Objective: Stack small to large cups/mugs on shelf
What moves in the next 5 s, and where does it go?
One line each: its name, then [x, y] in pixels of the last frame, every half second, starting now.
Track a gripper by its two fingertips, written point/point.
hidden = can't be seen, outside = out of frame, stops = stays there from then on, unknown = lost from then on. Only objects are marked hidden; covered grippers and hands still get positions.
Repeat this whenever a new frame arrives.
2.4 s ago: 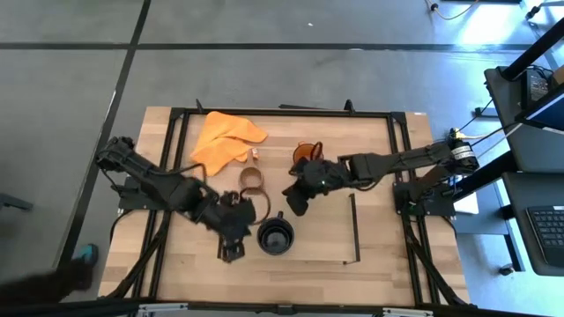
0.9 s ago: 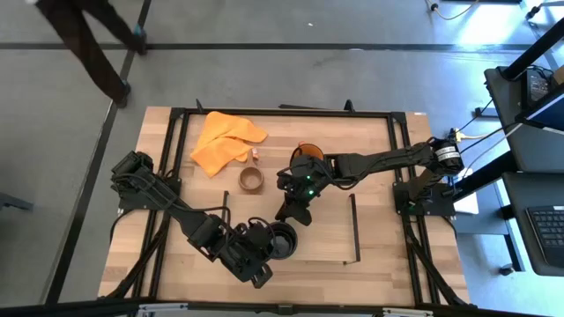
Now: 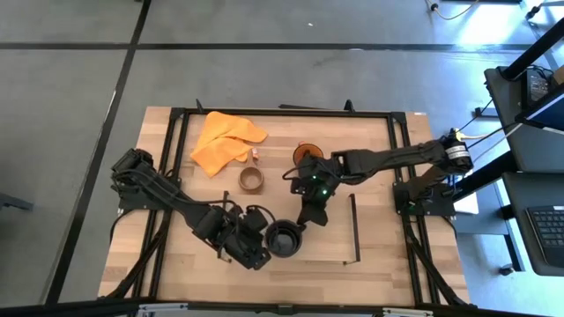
black mug: [284, 239] [285, 242] [285, 243] [293, 237] [292, 228] [288, 219] [284, 210] [283, 208] [282, 210] [285, 212] [287, 211]
robot's left gripper: [263, 238]/[263, 238] [256, 254]/[256, 254] [279, 277]/[279, 277] [287, 257]/[287, 257] [283, 238]/[283, 238] [277, 233]/[277, 234] [266, 235]/[267, 235] [261, 216]/[261, 216] [264, 207]/[264, 207] [267, 208]/[267, 208] [271, 205]/[271, 205]
robot's right gripper: [299, 225]/[299, 225] [303, 236]/[303, 235] [300, 231]/[300, 231] [312, 246]/[311, 246] [304, 248]/[304, 247] [307, 249]/[307, 248] [307, 239]/[307, 238] [313, 196]/[313, 195] [307, 216]/[307, 216] [305, 229]/[305, 228] [299, 232]/[299, 232]

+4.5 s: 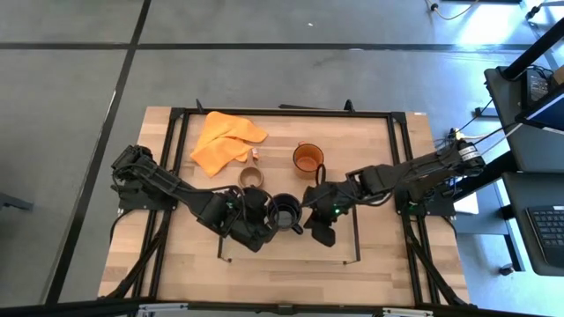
robot's left gripper: [267, 208]/[267, 208] [271, 205]/[271, 205] [269, 209]/[270, 209] [266, 219]/[266, 219] [266, 217]/[266, 217] [266, 215]/[266, 216] [266, 213]/[266, 214] [267, 214]/[267, 214] [267, 214]/[267, 214] [265, 220]/[266, 220] [265, 221]/[265, 221]
robot's right gripper: [305, 229]/[305, 228] [299, 232]/[299, 232] [304, 219]/[304, 218] [299, 186]/[299, 186] [299, 177]/[299, 177] [298, 194]/[298, 194] [299, 219]/[299, 218] [299, 230]/[299, 230] [300, 233]/[300, 232] [307, 227]/[308, 226] [299, 216]/[299, 216]

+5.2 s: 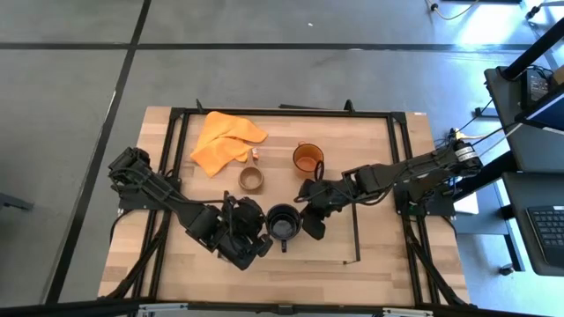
robot's left gripper: [266, 219]/[266, 220] [266, 218]/[266, 218] [268, 218]/[268, 218] [259, 217]/[261, 219] [241, 197]/[242, 200] [237, 186]/[238, 188] [242, 147]/[242, 149] [249, 142]/[246, 147] [249, 152]/[244, 158] [249, 141]/[248, 149] [243, 162]/[247, 168]
robot's right gripper: [299, 218]/[299, 218] [300, 221]/[300, 221] [301, 226]/[301, 225] [304, 221]/[304, 220] [305, 170]/[305, 169] [306, 168]/[306, 168] [311, 152]/[313, 148] [309, 145]/[316, 137] stops

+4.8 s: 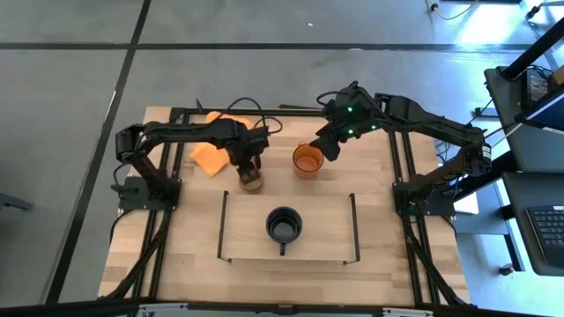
small beige cup: [251, 178] [251, 176] [252, 174] [252, 172] [233, 175] [213, 179] [197, 187] [193, 213] [188, 239] [187, 250] [188, 251]
robot's left gripper: [245, 165]/[248, 171] [241, 166]/[246, 171] [243, 170]/[248, 174] [248, 163]/[249, 164] [235, 129]/[236, 130] [203, 140]/[204, 142] [199, 176]/[200, 177] [192, 199]/[192, 200] [188, 229]/[189, 230] [183, 239]/[184, 241] [185, 239]/[186, 243]

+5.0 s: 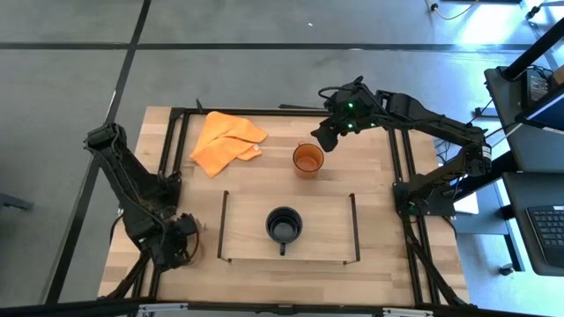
small beige cup: [188, 251] [187, 251] [187, 251] [187, 252] [187, 254] [187, 263] [187, 275] [187, 275] [185, 274] [187, 269] [190, 262]
robot's left gripper: [185, 239]/[186, 243] [182, 240]/[183, 244] [179, 244]/[180, 250] [184, 226]/[184, 226] [196, 226]/[196, 226] [203, 244]/[203, 244] [204, 254]/[204, 254] [185, 261]/[185, 261] [175, 279]/[175, 279] [170, 260]/[170, 260] [192, 247]/[192, 247]

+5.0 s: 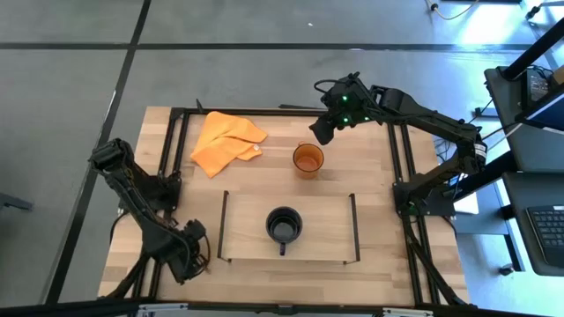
small beige cup: [190, 262] [187, 253] [185, 247] [186, 247] [186, 247] [187, 246] [186, 247] [183, 251] stops
robot's left gripper: [192, 247]/[192, 247] [195, 251]/[195, 252] [201, 273]/[201, 273] [204, 269]/[204, 269] [194, 273]/[194, 273] [196, 264]/[196, 265] [168, 240]/[176, 243] [175, 237]/[183, 239] [174, 241]/[181, 243] stops

